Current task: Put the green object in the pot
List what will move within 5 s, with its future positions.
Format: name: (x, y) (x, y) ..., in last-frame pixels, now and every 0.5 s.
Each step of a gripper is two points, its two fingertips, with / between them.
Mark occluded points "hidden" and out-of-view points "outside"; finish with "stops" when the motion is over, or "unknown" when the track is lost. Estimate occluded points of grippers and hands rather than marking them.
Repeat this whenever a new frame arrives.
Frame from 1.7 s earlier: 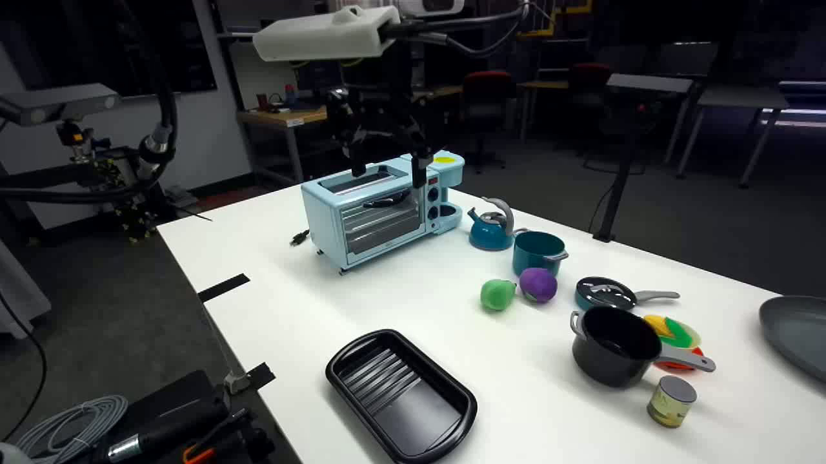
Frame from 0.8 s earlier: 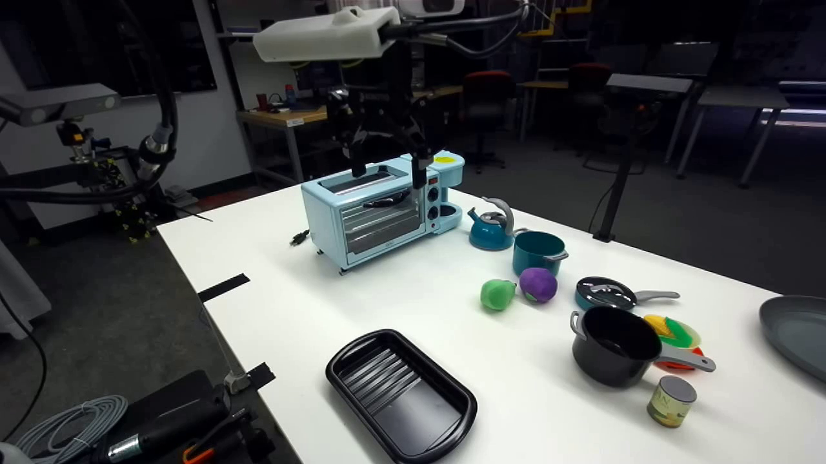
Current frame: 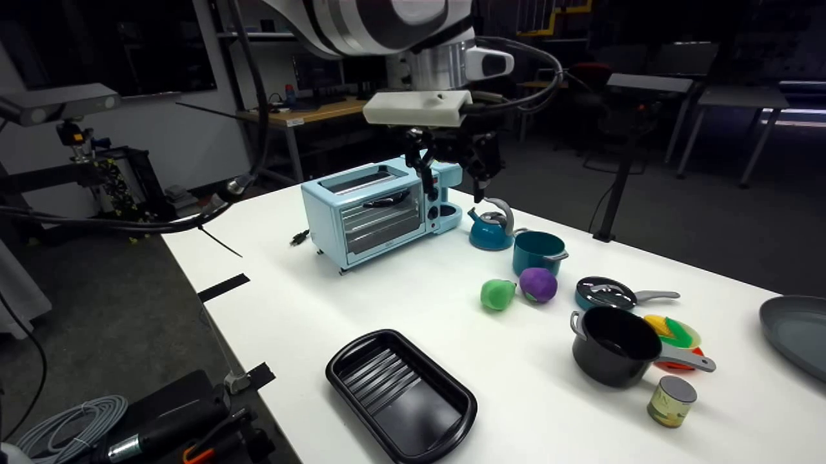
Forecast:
green plush pear: (498, 295) (498, 295) (498, 295) (498, 295) (498, 295) (498, 295) (498, 295) (515, 289) (552, 278) (597, 268) (624, 273)
gripper: (479, 200)/(432, 192) (495, 205)/(451, 197) (495, 204)/(451, 196) (496, 219)/(456, 210) (494, 253)/(460, 242) (504, 279)/(471, 268) (506, 292)/(478, 285) (523, 291)/(512, 289) (547, 258)/(541, 256) (600, 239)/(593, 237) (628, 267)/(621, 263)

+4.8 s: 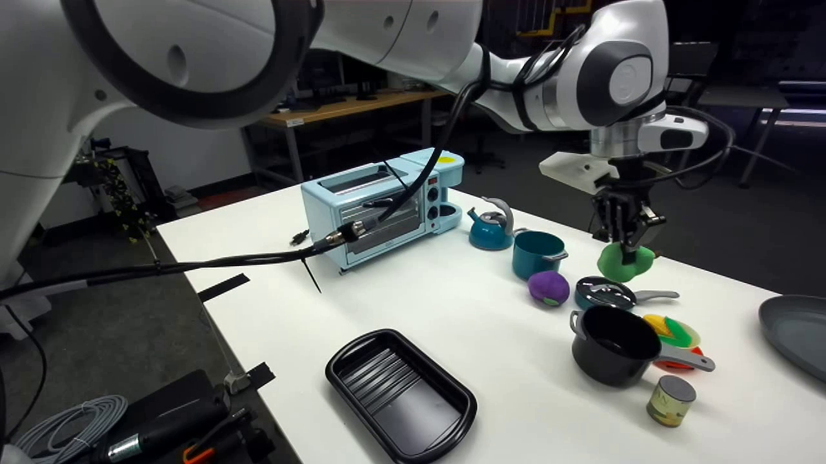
green plush pear: (625, 262) (622, 291) (620, 321) (619, 331) (622, 303) (618, 288) (599, 296) (585, 302) (583, 303) (585, 306) (596, 323)
gripper: (628, 263)/(622, 259) (608, 282)/(602, 277) (600, 321)/(593, 316) (631, 331)/(624, 325) (619, 274)/(612, 269) (637, 292)/(628, 287) (605, 303)/(598, 298) (590, 304)/(583, 299) (588, 304)/(582, 299) (589, 304)/(582, 299) (607, 317)/(597, 309)

